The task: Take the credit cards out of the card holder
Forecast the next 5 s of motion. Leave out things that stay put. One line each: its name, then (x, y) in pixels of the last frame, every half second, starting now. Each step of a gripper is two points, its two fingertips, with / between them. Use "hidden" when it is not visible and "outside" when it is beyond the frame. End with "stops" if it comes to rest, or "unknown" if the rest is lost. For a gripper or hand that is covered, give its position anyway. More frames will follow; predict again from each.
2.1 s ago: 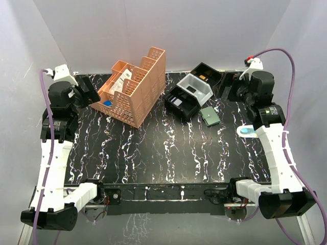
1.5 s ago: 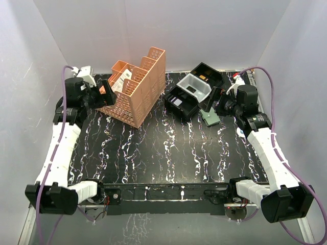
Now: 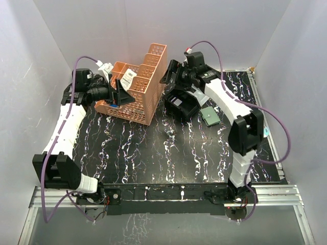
orange mesh desk organizer: (136, 88) (135, 87) (135, 87) (130, 87) (123, 86) (121, 88) (121, 88) (121, 87) (120, 87) (118, 86) (112, 85)
black and white three-bin tray: (194, 91) (194, 91) (192, 91) (190, 91) (189, 91) (189, 91) (190, 89) (190, 87) (190, 85) stops
black card: (191, 89) hidden (191, 89) hidden hidden (186, 89) (187, 88) (188, 86) (188, 84) stops
robot's left gripper: (125, 97)/(135, 100) (118, 101)/(130, 106) (116, 104)/(129, 108) (115, 105)/(128, 110) (118, 103)/(130, 107) (146, 93)/(158, 99) (166, 84)/(181, 90) (161, 79)/(175, 88) (151, 75)/(165, 82) (156, 68)/(170, 76) (144, 65)/(159, 70)
robot's right gripper: (160, 82)/(175, 88) (158, 82)/(174, 85) (168, 76)/(183, 79) (156, 82)/(171, 83) (143, 89)/(158, 87) (171, 80)/(189, 82) (208, 84)/(227, 93) (204, 103)/(222, 111) (201, 110)/(219, 117) (198, 113)/(216, 119) (196, 115)/(214, 121)

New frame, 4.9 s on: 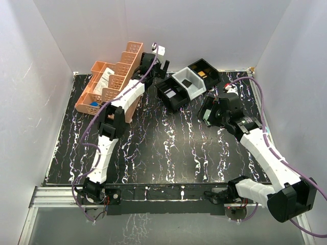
orange mesh desk organizer: (114, 85) (103, 83) stops
black and white three-bin tray: (188, 84) (188, 84) (188, 84) (188, 84) (188, 84) (188, 84) (186, 85) (182, 91) (176, 100) (171, 104) (172, 106)
black card: (186, 83) (186, 83) (186, 83) (186, 83) (186, 83) (186, 83) (185, 84) (180, 90) (173, 98) (168, 103) (169, 105)
robot's left gripper: (146, 65)/(161, 70) (130, 70)/(145, 73) (127, 76)/(143, 76) (140, 78)/(156, 74) (151, 94)/(164, 89) (154, 98)/(163, 94) (158, 97)/(162, 95) (155, 100)/(158, 99) (144, 112)/(149, 111) (136, 120)/(151, 119) (140, 121)/(149, 120)
robot's right gripper: (197, 114)/(214, 121) (195, 118)/(212, 124) (195, 119)/(212, 125) (196, 120)/(214, 125) (197, 120)/(215, 125) (197, 120)/(215, 125) (197, 118)/(215, 123) (199, 115)/(218, 118) (199, 115)/(217, 119) (204, 110)/(221, 115) (201, 112)/(217, 115)

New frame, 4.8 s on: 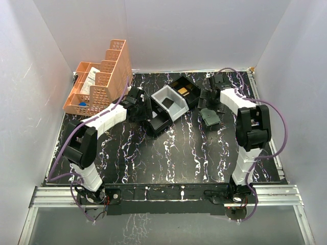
black and white three-bin tray: (171, 104) (174, 110) (177, 118) stops
green card holder: (210, 117) (205, 130) (195, 149) (183, 165) (180, 168) (180, 168) (180, 168) (180, 168) (180, 168) (180, 168) (178, 167)
black card: (168, 103) (172, 109) (176, 116) (176, 119) (176, 119) hidden hidden hidden hidden (175, 115) (175, 115)
robot's left gripper: (139, 121)/(151, 118) (142, 121)/(147, 120) (143, 120)/(146, 121) (139, 124)/(147, 126) (136, 122)/(151, 124) (133, 122)/(149, 122) (139, 123)/(149, 122) (142, 127)/(145, 127) (141, 128)/(146, 129) (138, 123)/(150, 123) (128, 128)/(144, 126)
robot's right gripper: (201, 110)/(217, 114) (203, 120)/(216, 123) (187, 145)/(199, 146) (174, 161)/(188, 162) (175, 124)/(187, 125) (171, 123)/(176, 123) (173, 126)/(176, 126) (172, 122)/(175, 122) (170, 119)/(173, 119) (170, 114)/(177, 115) (180, 152)/(191, 153)

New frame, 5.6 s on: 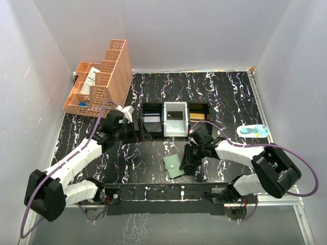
green card holder: (174, 166) (169, 160) (168, 158) (167, 158) (166, 157) (166, 157) (165, 156) (165, 156) (166, 156) stops
robot's left gripper: (139, 140)/(152, 138) (152, 157)/(166, 159) (156, 157)/(167, 160) (158, 155)/(167, 158) (159, 155)/(165, 157) (155, 153)/(165, 156) (157, 153)/(162, 154) (157, 152)/(160, 153) (147, 150)/(155, 152) (153, 152)/(155, 153) (159, 149)/(160, 150)
robot's right gripper: (180, 169)/(182, 169) (173, 161)/(175, 163) (172, 158)/(176, 160) (172, 156)/(176, 159) (171, 157)/(173, 159) (172, 158)/(173, 158) (171, 157)/(172, 157) (171, 155)/(172, 156) (172, 156)/(173, 157) (172, 157)/(173, 157) (172, 152)/(177, 154)

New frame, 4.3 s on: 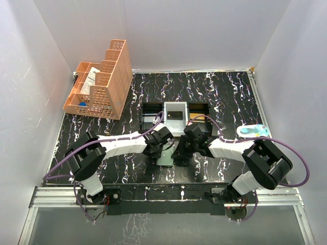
green card holder: (166, 156) (168, 155) (172, 154) (180, 154) (175, 157) (173, 159) stops
robot's left gripper: (150, 153)/(155, 154) (156, 151)/(157, 152) (167, 149)/(168, 149) (175, 148)/(176, 148) (157, 157)/(158, 157) (153, 158)/(154, 158) (152, 159)/(153, 159) (152, 160)/(153, 160) (144, 159)/(155, 159) (160, 156)/(166, 155) (161, 160)/(162, 160)
robot's right gripper: (172, 157)/(173, 157) (172, 155)/(177, 157) (173, 151)/(179, 153) (183, 144)/(193, 147) (180, 138)/(196, 145) (173, 149)/(181, 152) (165, 155)/(171, 157) (158, 156)/(167, 160) (163, 156)/(168, 158) (165, 154)/(169, 156) (167, 152)/(172, 154)

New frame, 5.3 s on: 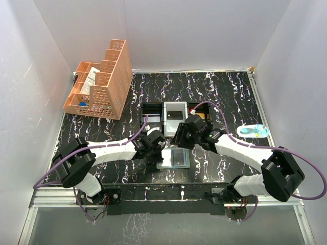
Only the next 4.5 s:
robot's left gripper: (161, 160)/(162, 160) (161, 160)/(162, 160) (161, 160)/(162, 160) (161, 160)/(162, 160) (161, 160)/(162, 160) (160, 160)/(162, 160) (160, 160)/(162, 160) (160, 160)/(161, 160) (145, 156)/(152, 155) (160, 151)/(166, 151)
robot's right gripper: (171, 143)/(178, 145) (178, 153)/(185, 155) (178, 154)/(184, 156) (176, 154)/(182, 156) (174, 153)/(179, 156) (172, 151)/(177, 154) (168, 152)/(173, 154) (165, 154)/(169, 156) (163, 149)/(168, 151) (164, 150)/(168, 152)

